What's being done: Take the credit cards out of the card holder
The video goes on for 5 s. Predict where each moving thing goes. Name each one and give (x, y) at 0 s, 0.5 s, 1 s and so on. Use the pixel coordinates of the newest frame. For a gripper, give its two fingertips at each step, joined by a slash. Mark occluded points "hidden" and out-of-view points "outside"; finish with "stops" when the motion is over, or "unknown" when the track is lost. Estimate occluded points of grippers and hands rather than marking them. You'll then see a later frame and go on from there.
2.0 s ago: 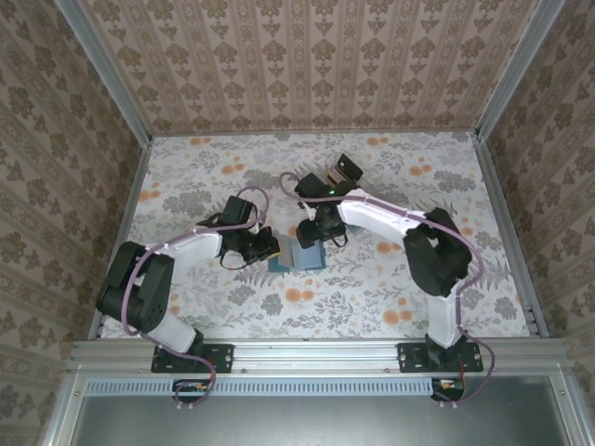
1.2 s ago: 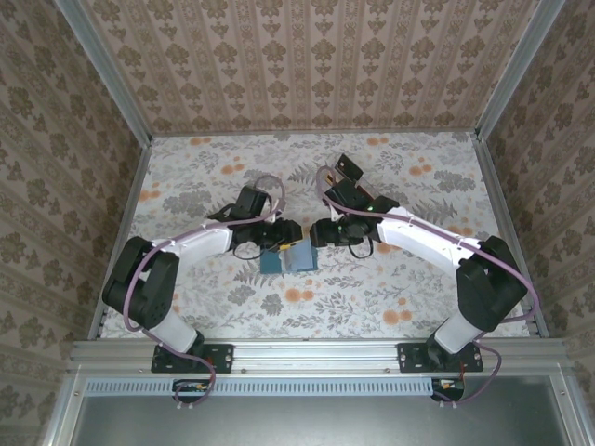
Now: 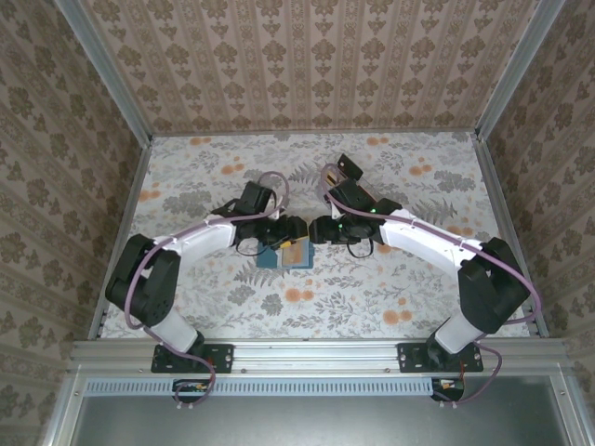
orange credit card: (293, 252) (293, 252) (292, 250) (288, 250) (277, 252) stops
robot's left gripper: (295, 241)/(307, 235) (274, 246)/(283, 242) (264, 257)/(272, 253) (264, 259)/(271, 256) (238, 255)/(247, 251) (247, 256)/(252, 253) (257, 250)/(260, 248) stops
robot's right gripper: (314, 236)/(332, 236) (301, 242)/(311, 244) (296, 248)/(304, 250) (289, 246)/(297, 249) (265, 244)/(277, 248) (274, 244)/(283, 247) (280, 249)/(287, 251) (280, 249)/(287, 251) (279, 250)/(285, 251) stops

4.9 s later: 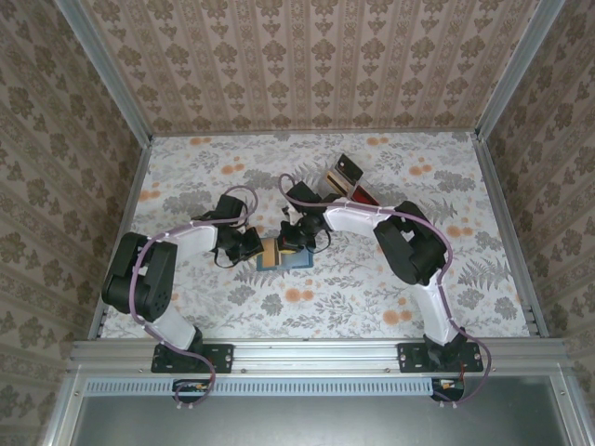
orange credit card: (271, 252) (283, 249) (297, 242) (292, 221) (288, 212) (287, 201) (285, 196) (306, 191) (329, 182) (334, 179) (336, 182)
robot's left gripper: (259, 253)/(260, 253) (258, 253)/(260, 252) (255, 250)/(265, 245) (270, 228)/(285, 217) (284, 213)/(289, 207) (285, 199)/(285, 199) (285, 195)/(285, 195) (262, 214)/(272, 197) (234, 244)/(254, 224) (232, 250)/(253, 230) (234, 252)/(254, 232)
robot's right gripper: (280, 251)/(281, 251) (290, 247)/(291, 247) (303, 240)/(303, 240) (301, 222)/(301, 222) (299, 212)/(299, 212) (293, 201)/(298, 208) (287, 203)/(290, 208) (303, 203)/(304, 204) (338, 189)/(339, 189) stops

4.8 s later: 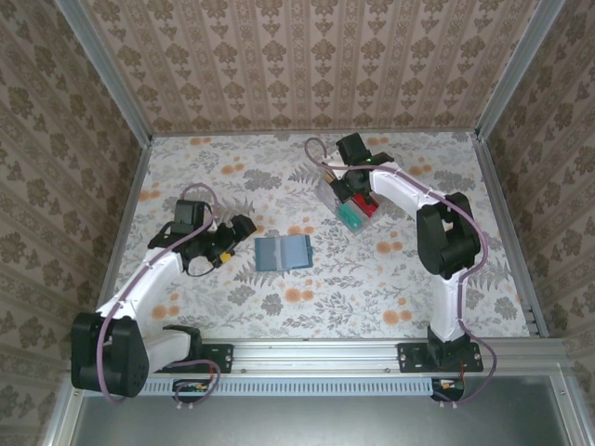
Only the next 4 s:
robot's left gripper: (234, 251)/(254, 231) (235, 252)/(255, 232) (235, 252)/(255, 232) (220, 246)/(242, 226) (173, 227)/(205, 213) (154, 237)/(188, 226) (170, 226)/(203, 222) (180, 214)/(212, 215) (180, 211)/(211, 211)
robot's right gripper: (341, 189)/(342, 188) (341, 190)/(343, 189) (342, 187)/(346, 183) (347, 174)/(368, 167) (401, 172)/(441, 175) (423, 204)/(459, 213) (413, 204)/(447, 210) (403, 206)/(436, 209) (404, 205)/(437, 208)

